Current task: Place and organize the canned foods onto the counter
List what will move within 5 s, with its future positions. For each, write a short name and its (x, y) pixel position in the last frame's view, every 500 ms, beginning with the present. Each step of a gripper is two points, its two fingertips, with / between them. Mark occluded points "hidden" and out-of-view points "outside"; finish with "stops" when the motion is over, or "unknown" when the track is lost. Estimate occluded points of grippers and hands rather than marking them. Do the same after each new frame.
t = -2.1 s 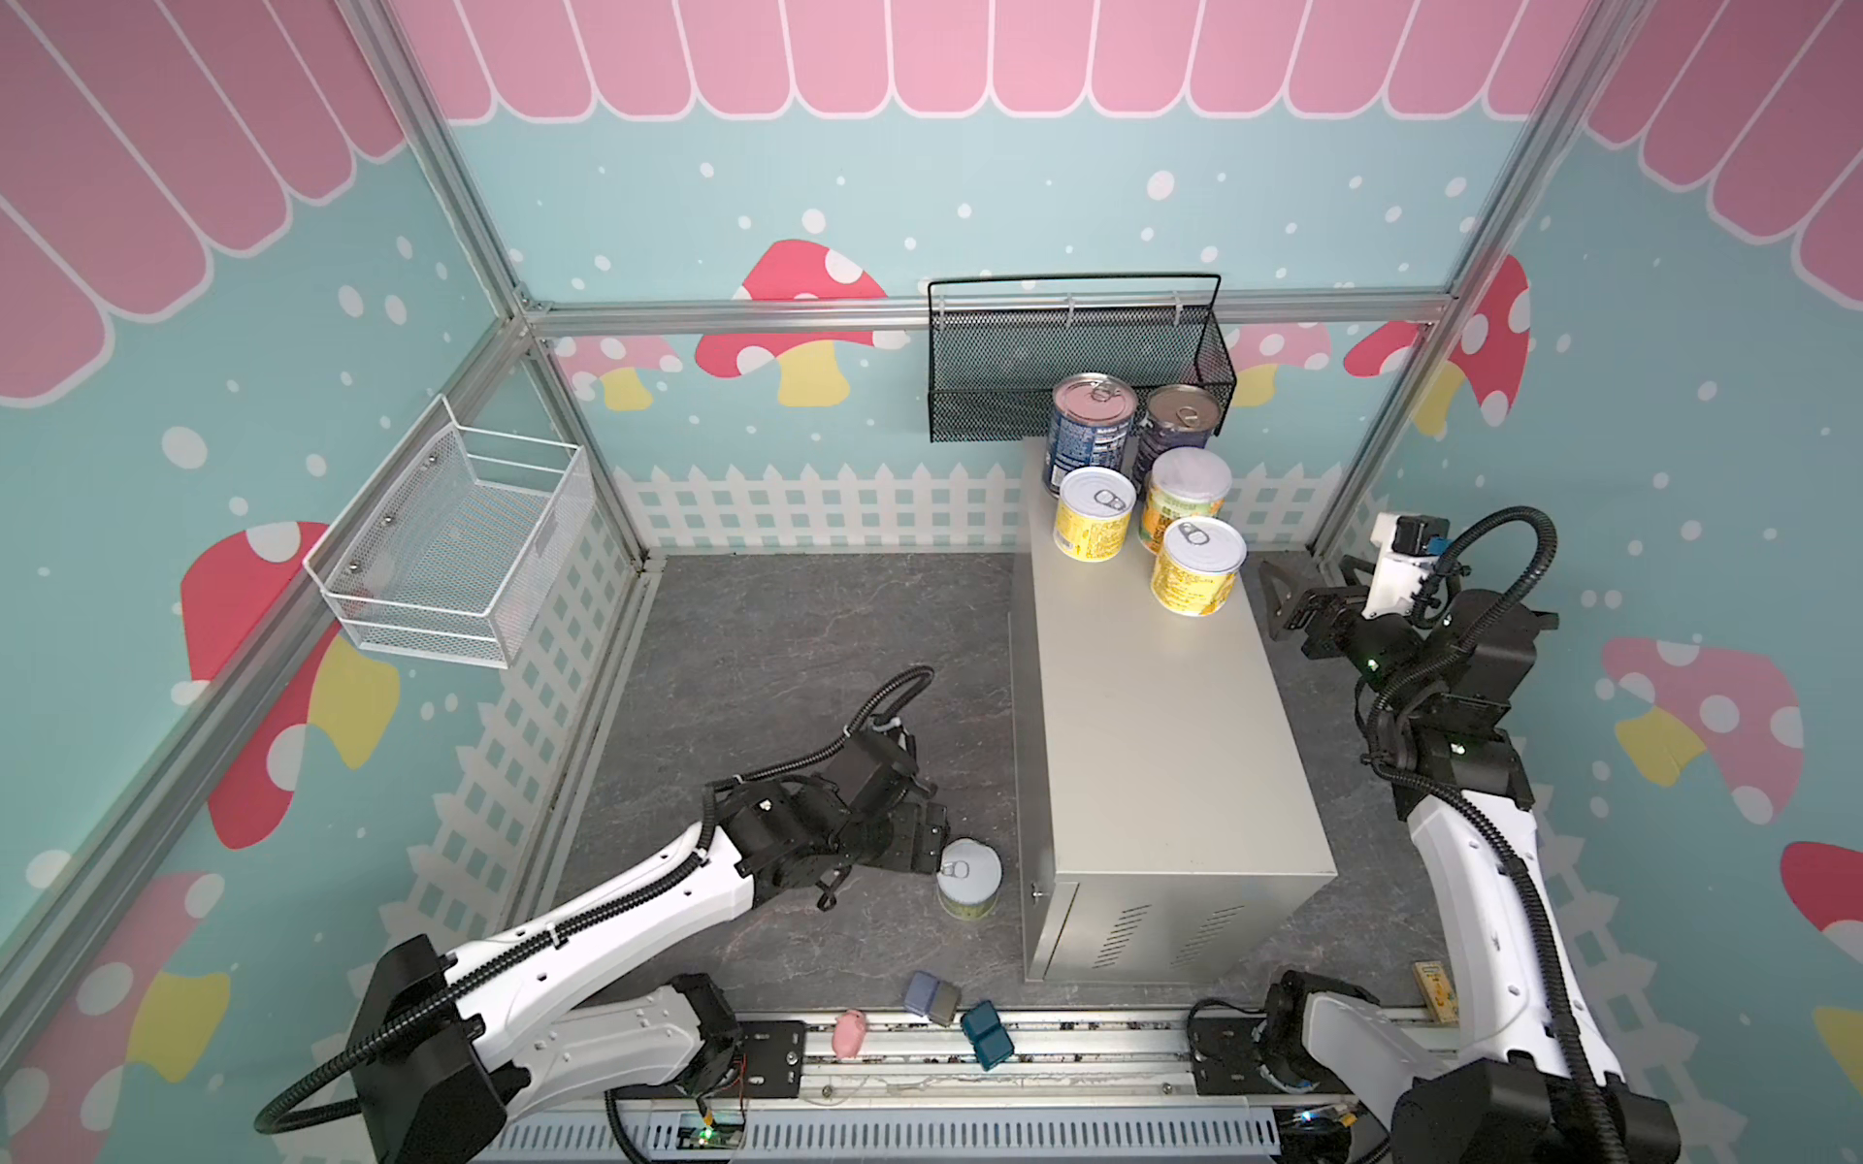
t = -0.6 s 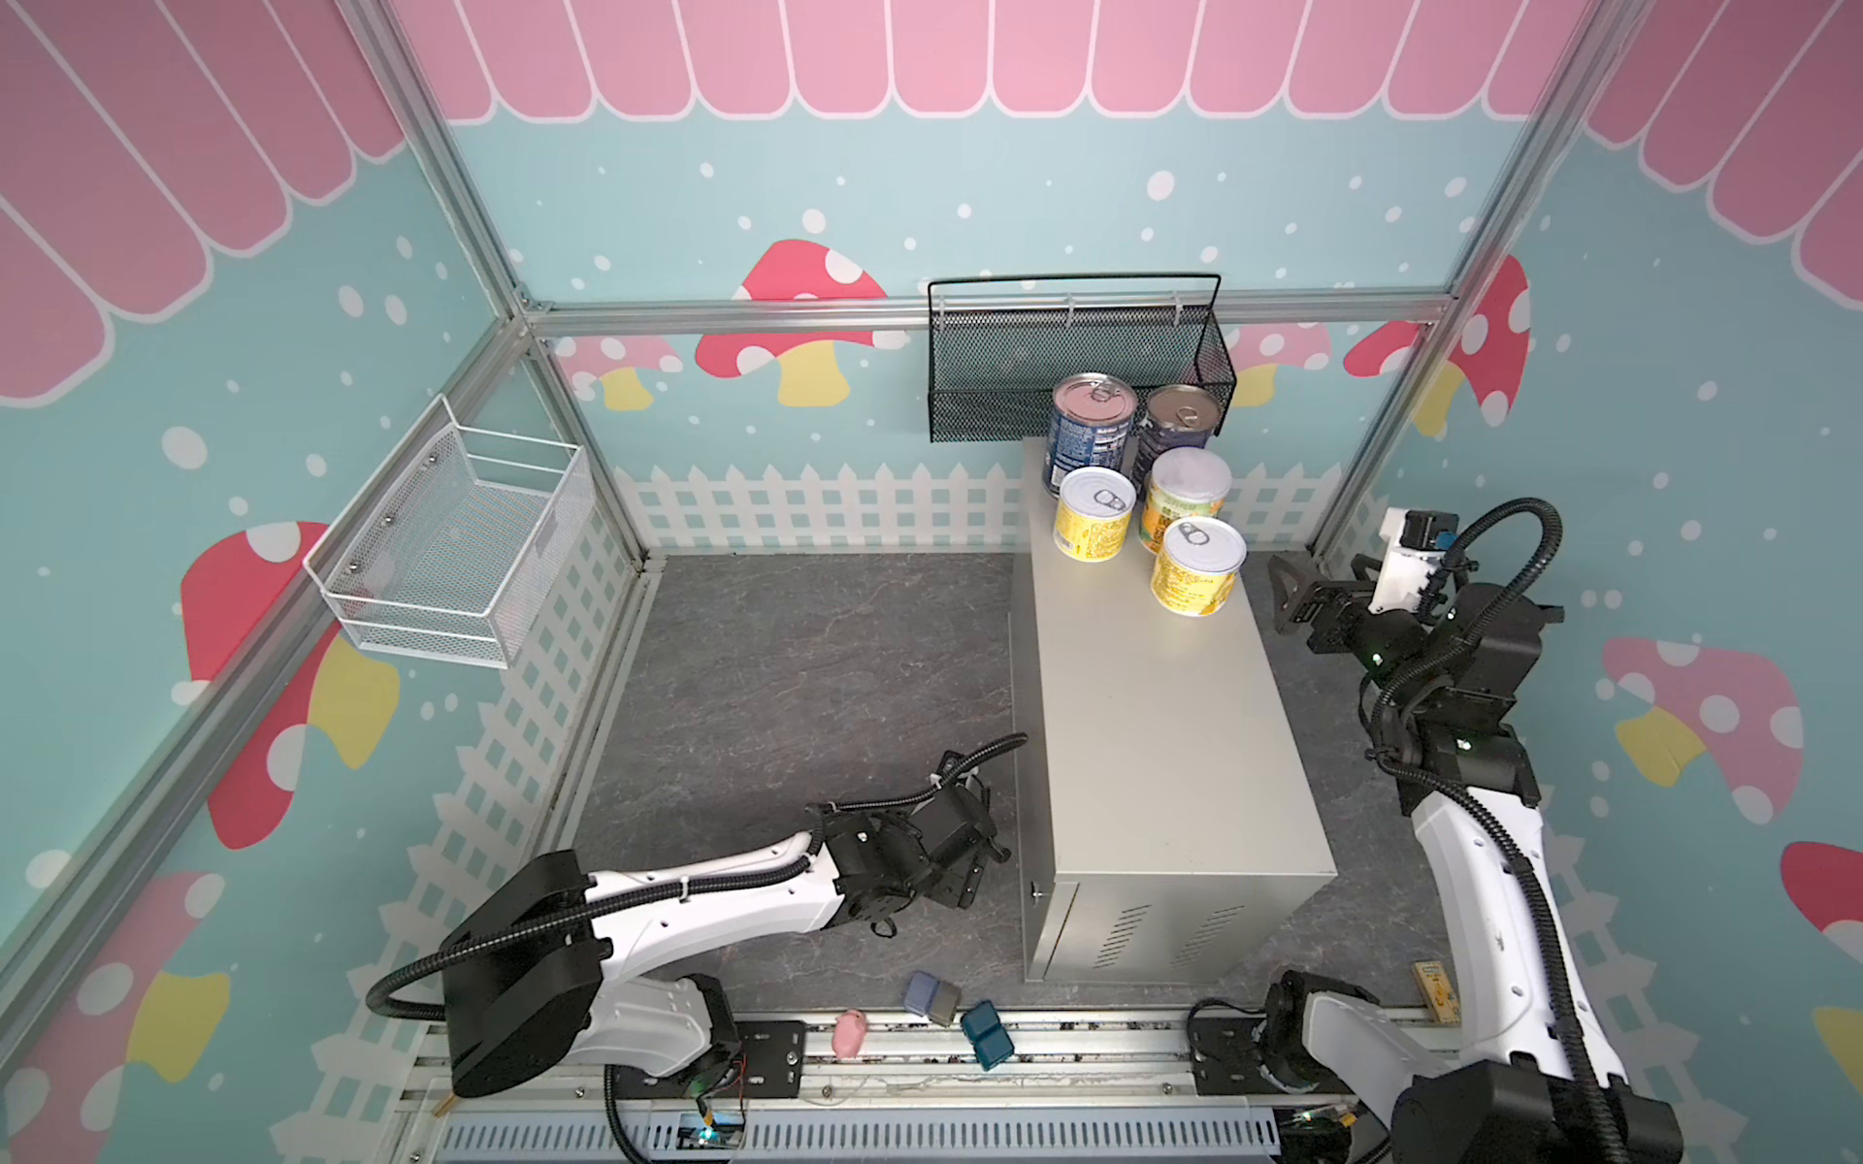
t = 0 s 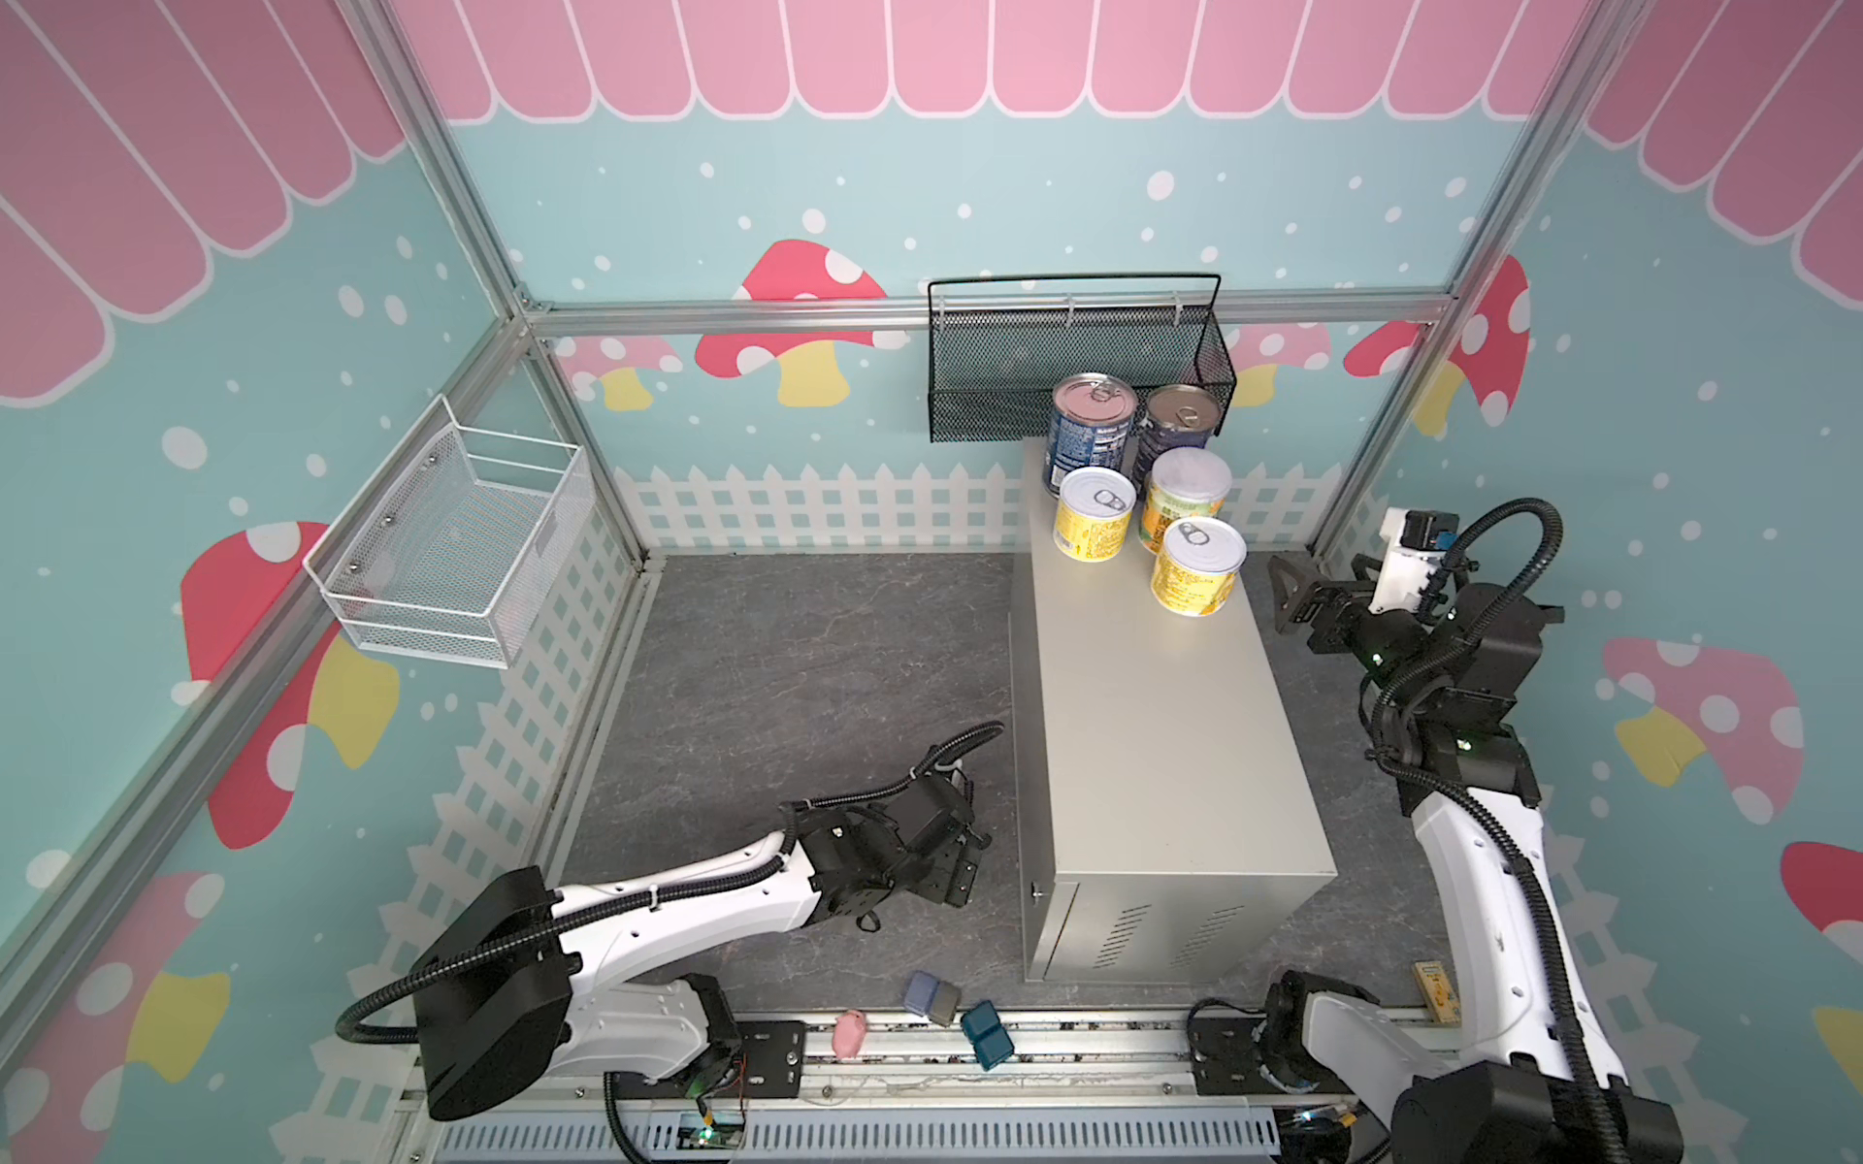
green-labelled can with white lid: hidden hidden hidden hidden (983, 681) (1063, 650) (1114, 618) (1123, 600) stops
robot's left gripper: (906, 831)/(973, 860) (916, 841)/(977, 867) (883, 812)/(938, 833) (871, 703)/(932, 736) (951, 649)/(1008, 697) (1030, 622)/(1083, 669) (1097, 581)/(1153, 625) (1089, 572)/(1154, 617) (1068, 603)/(1134, 652) (1079, 595)/(1142, 633) (1073, 584)/(1132, 617)

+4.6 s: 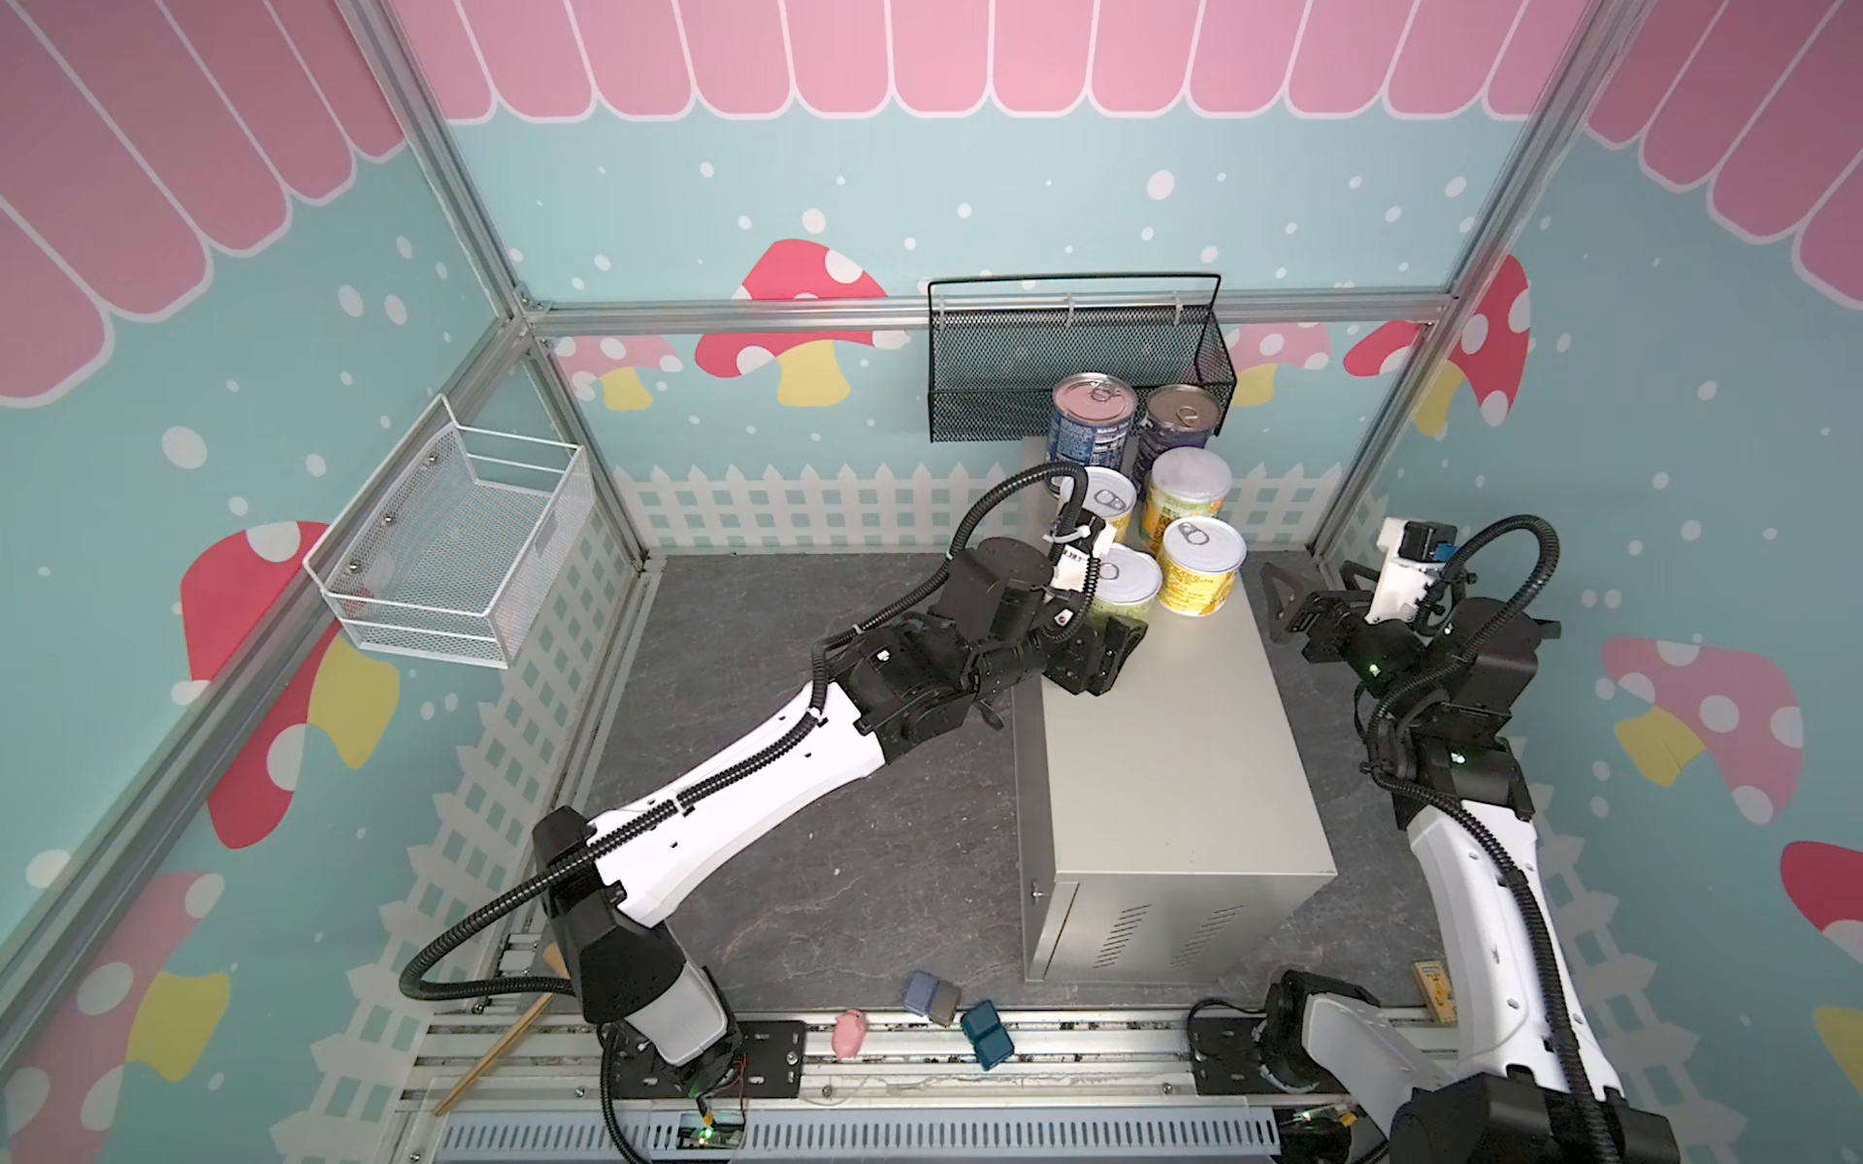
robot's left gripper: (1079, 592)/(1141, 628) (1074, 582)/(1133, 614) (1070, 569)/(1130, 599) (1071, 567)/(1131, 598) (1063, 569)/(1134, 604) (970, 601)/(1052, 640) (792, 628)/(878, 637) (714, 705)/(797, 692) (705, 709)/(781, 693) (671, 706)/(745, 683) (687, 705)/(760, 687)
robot's right gripper: (1267, 567)/(1341, 567) (1267, 567)/(1341, 566) (1267, 567)/(1341, 566) (1267, 567)/(1341, 566) (1267, 567)/(1341, 566) (1267, 567)/(1342, 567) (1289, 536)/(1369, 544) (1274, 583)/(1348, 602) (1245, 668)/(1318, 688) (1245, 696)/(1319, 717) (1227, 691)/(1306, 704)

